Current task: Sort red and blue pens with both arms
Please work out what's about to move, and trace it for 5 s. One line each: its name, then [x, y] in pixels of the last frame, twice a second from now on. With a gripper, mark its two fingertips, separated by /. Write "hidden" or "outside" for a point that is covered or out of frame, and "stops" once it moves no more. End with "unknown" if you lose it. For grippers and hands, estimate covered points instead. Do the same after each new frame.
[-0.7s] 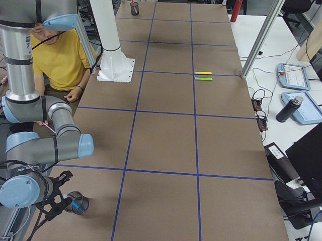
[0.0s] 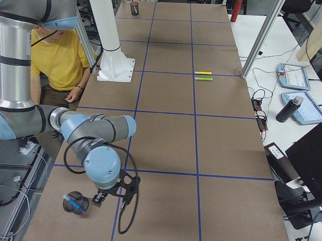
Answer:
robot's right gripper: [123, 174]/[113, 195] [170, 153]/[166, 171] [182, 139]/[180, 155] [176, 145]/[177, 161] [171, 149]/[172, 165] stops

